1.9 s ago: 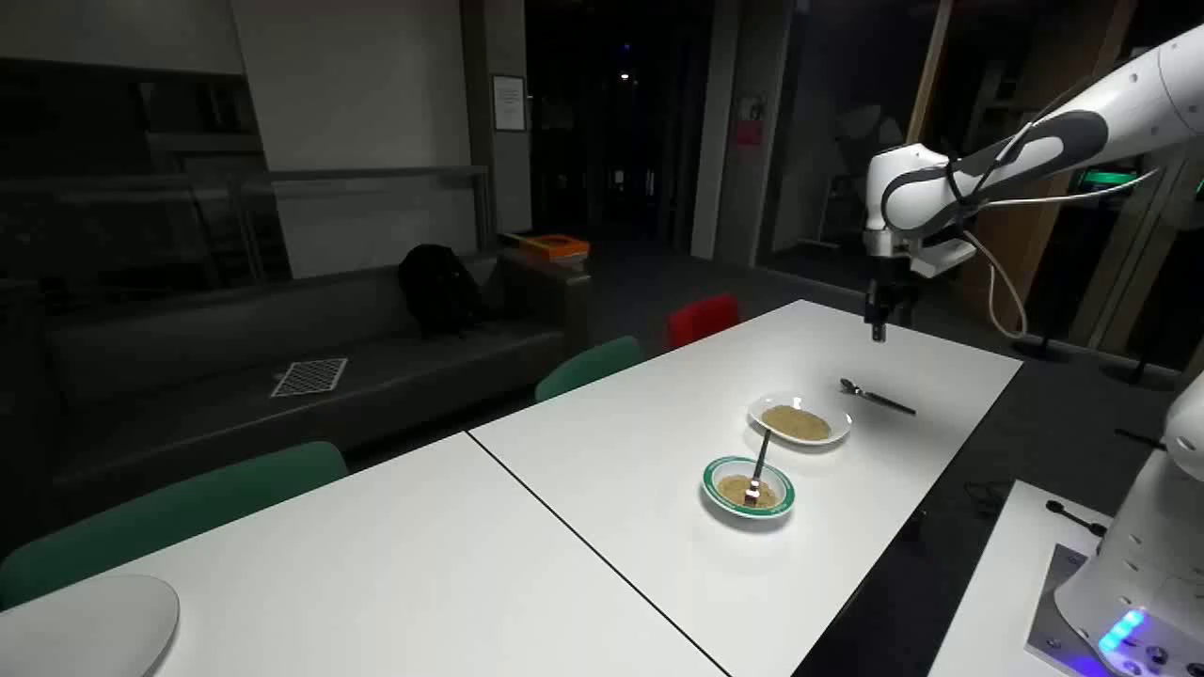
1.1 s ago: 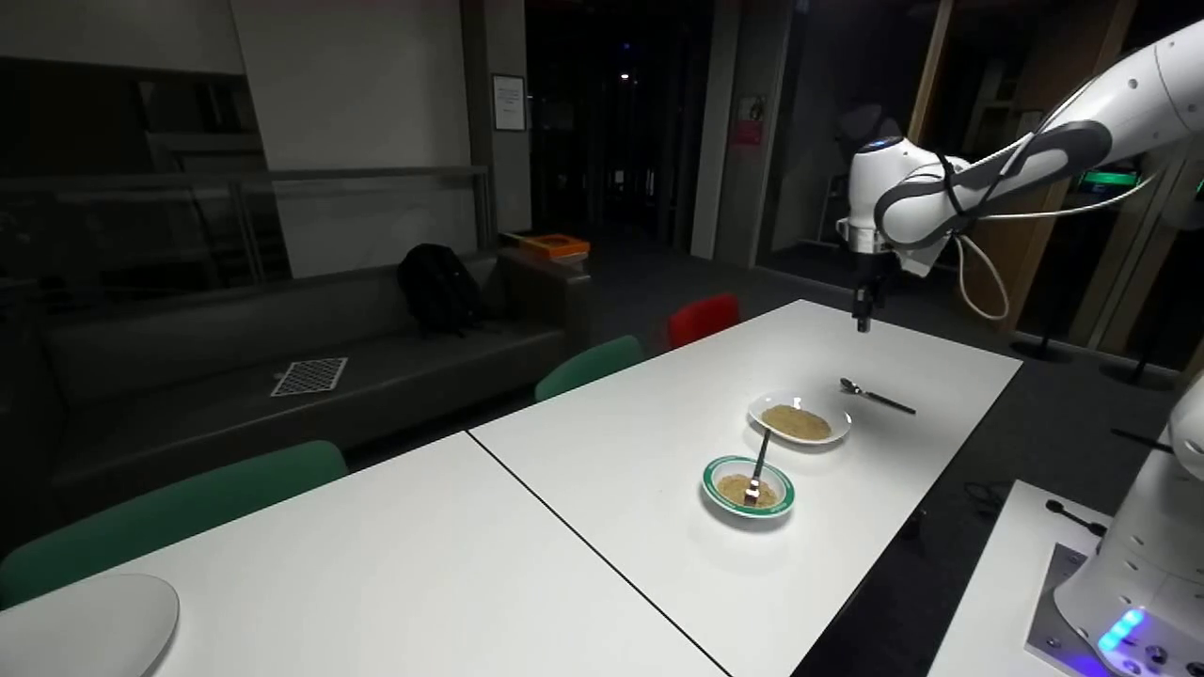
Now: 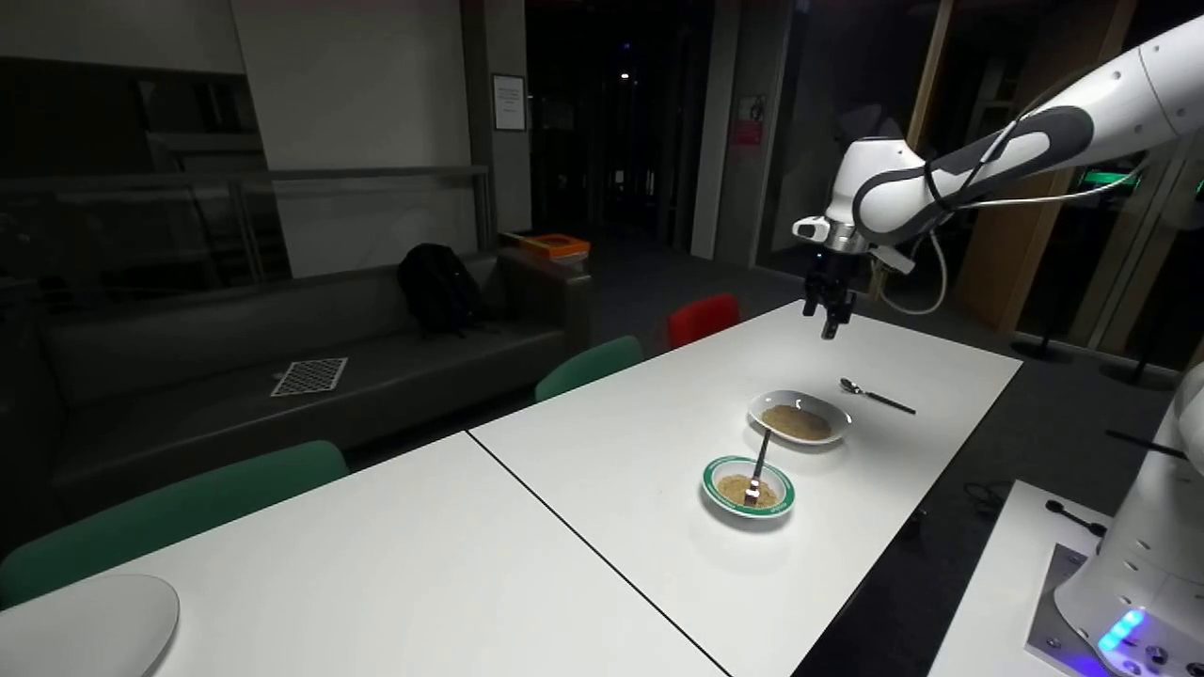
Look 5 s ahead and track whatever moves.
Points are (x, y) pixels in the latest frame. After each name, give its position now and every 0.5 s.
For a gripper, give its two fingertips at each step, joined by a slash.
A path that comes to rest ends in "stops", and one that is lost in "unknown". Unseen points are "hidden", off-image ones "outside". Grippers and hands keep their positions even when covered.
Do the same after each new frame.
gripper: (808, 316)/(825, 338) (807, 317)/(827, 339) (785, 338)/(817, 357) (777, 350)/(814, 362) (774, 336)/(809, 349) (779, 343)/(816, 357) (775, 354)/(811, 367) (774, 358)/(811, 371) (771, 363)/(808, 377) (767, 368)/(804, 384) (767, 378)/(805, 395)

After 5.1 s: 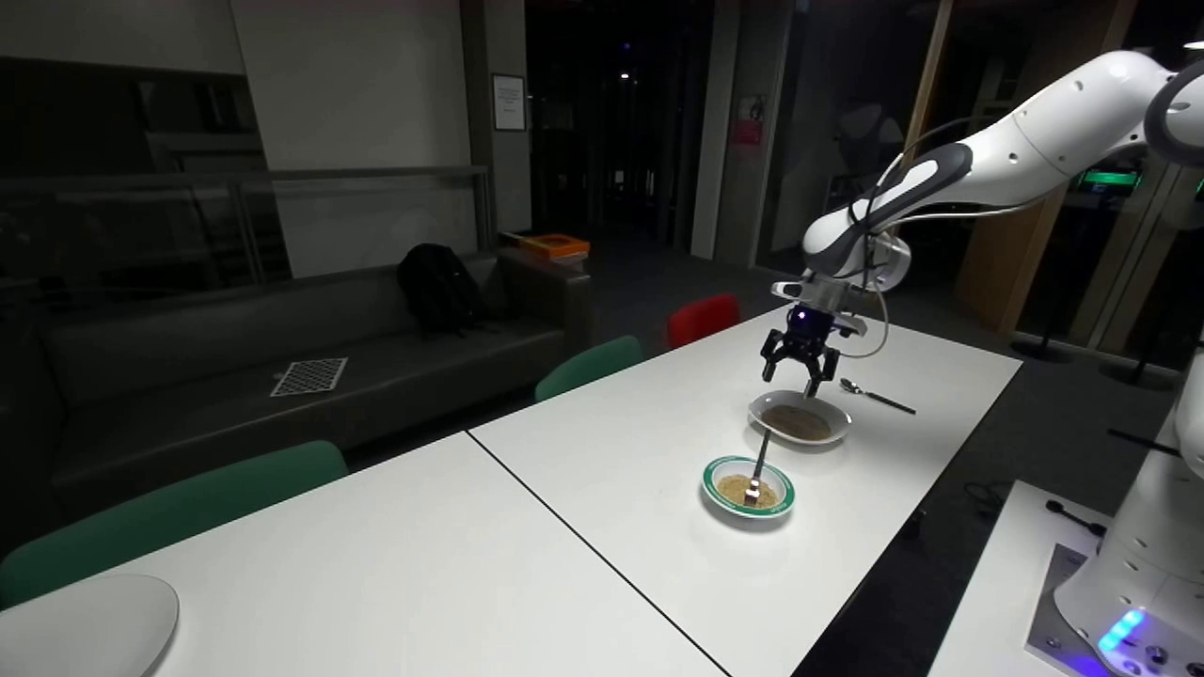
gripper: (768, 382)/(805, 399) (763, 393)/(800, 410) (759, 399)/(799, 415) (766, 405)/(808, 419) (772, 419)/(817, 432) (766, 420)/(809, 438) (769, 419)/(812, 438) (770, 425)/(813, 443) (765, 432)/(808, 448) stops

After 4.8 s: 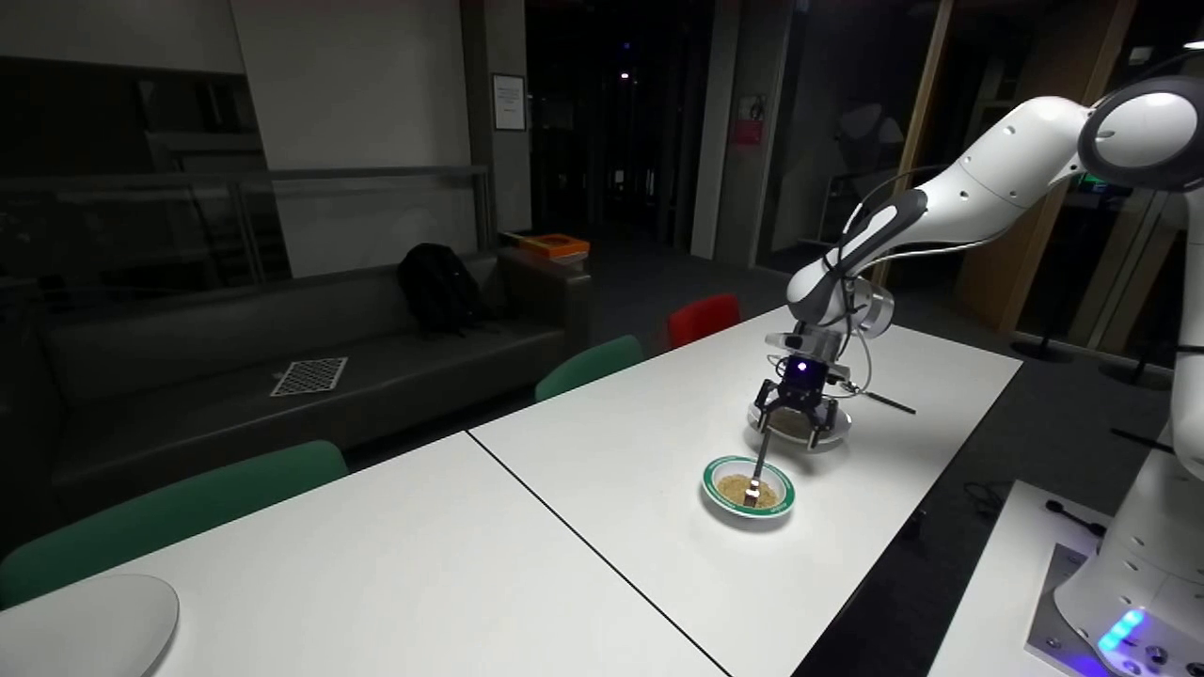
gripper: (764, 433)/(807, 450) (764, 434)/(808, 450) (764, 434)/(807, 450) (764, 434)/(808, 450) (764, 434)/(808, 450) (763, 433)/(807, 449) (755, 431)/(798, 446) (747, 433)/(789, 446) (750, 440)/(778, 449) stops

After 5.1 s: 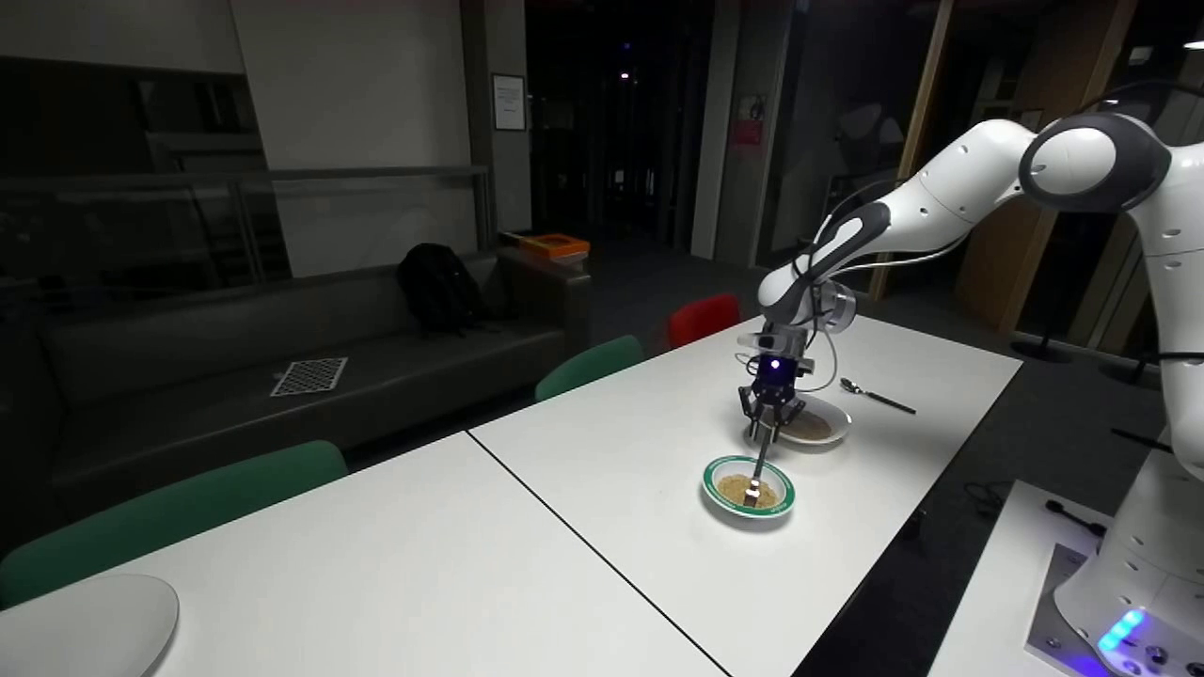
metal fork: (758, 468) (756, 466) (755, 461) (762, 436) (769, 410) (793, 383) (808, 368) stops
gripper: (754, 440)/(771, 445) (761, 443)/(766, 445) (763, 434)/(768, 436) (762, 406)/(767, 407) (776, 375)/(781, 376) (801, 345)/(807, 346) (820, 333)/(825, 334) stops

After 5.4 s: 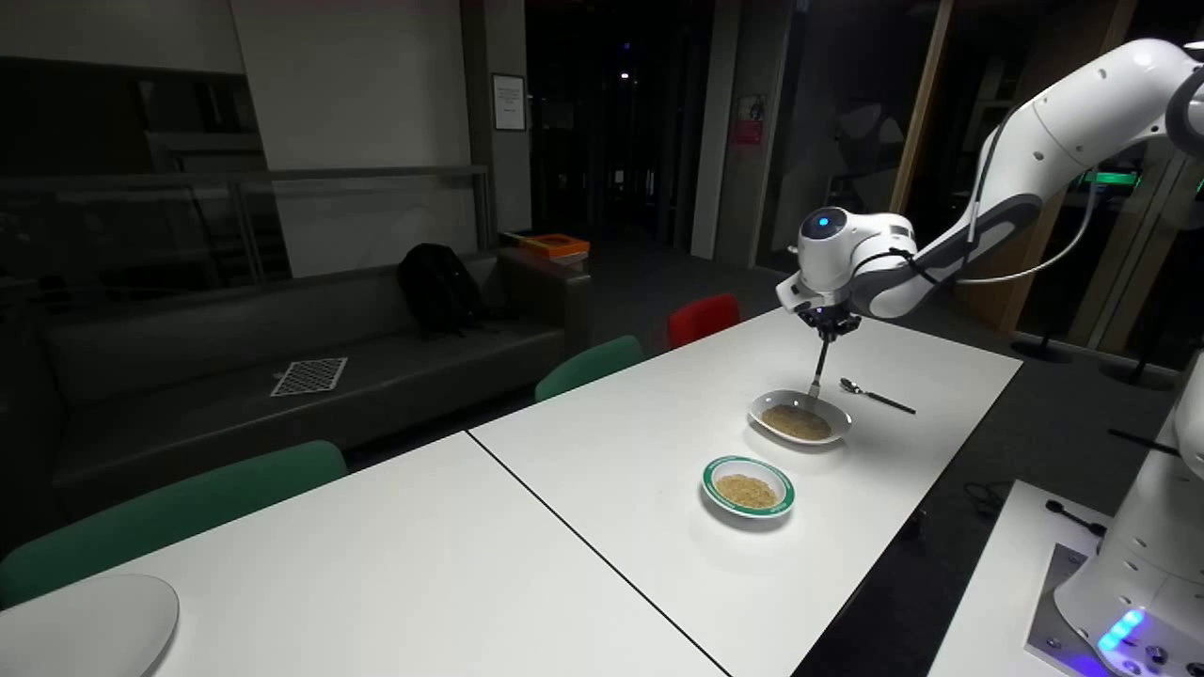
metal fork: (818, 369) (816, 371) (815, 376) (813, 382) (810, 386) (804, 387) (796, 387) (789, 384) (790, 382) (796, 381) (805, 381)
gripper: (824, 337)/(829, 338) (823, 339)/(827, 340) (821, 348)/(825, 350) (818, 357)/(823, 359) (815, 361)/(820, 362) (810, 362)/(815, 363) (801, 359)/(806, 361) (792, 356)/(796, 357) (797, 351)/(801, 353) (805, 349)/(808, 351) (812, 351)/(816, 352)

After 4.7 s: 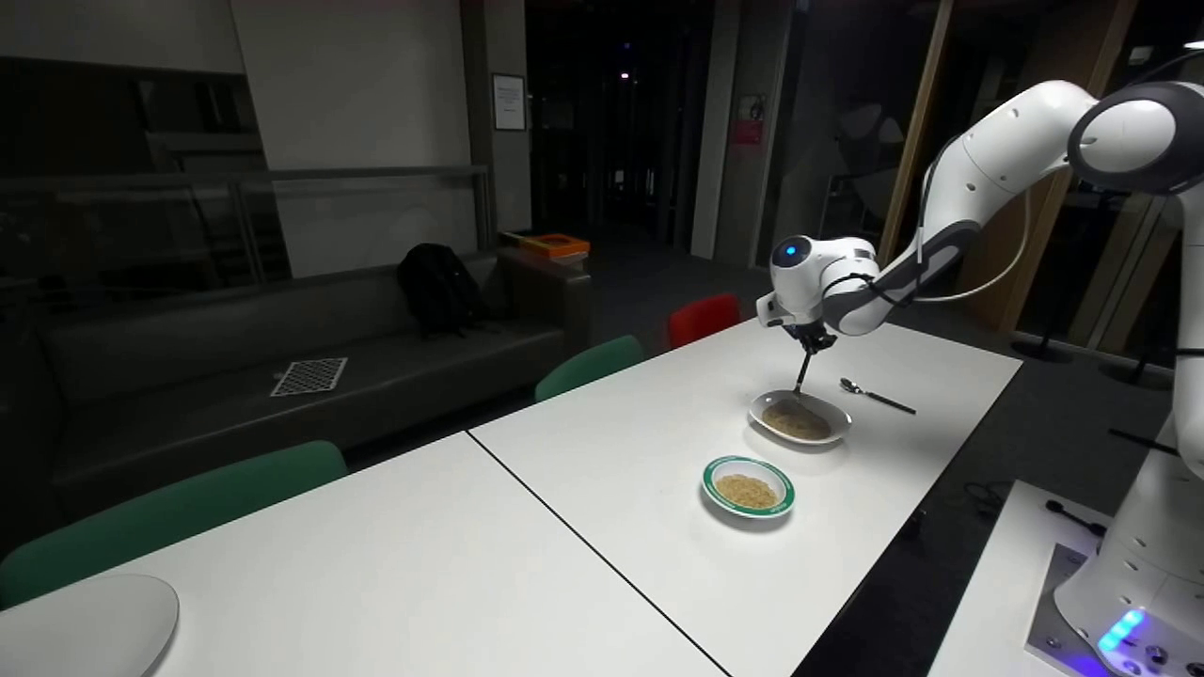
metal fork: (800, 380) (809, 382) (819, 383) (826, 386) (829, 391) (825, 394) (820, 395) (813, 397) (811, 395) stops
gripper: (808, 349)/(812, 351) (816, 351)/(820, 353) (827, 354)/(831, 356) (836, 357)/(840, 360) (839, 361)/(843, 363) (836, 364)/(840, 366) (829, 366)/(833, 368) (821, 368)/(825, 370) (818, 369)/(822, 372) stops

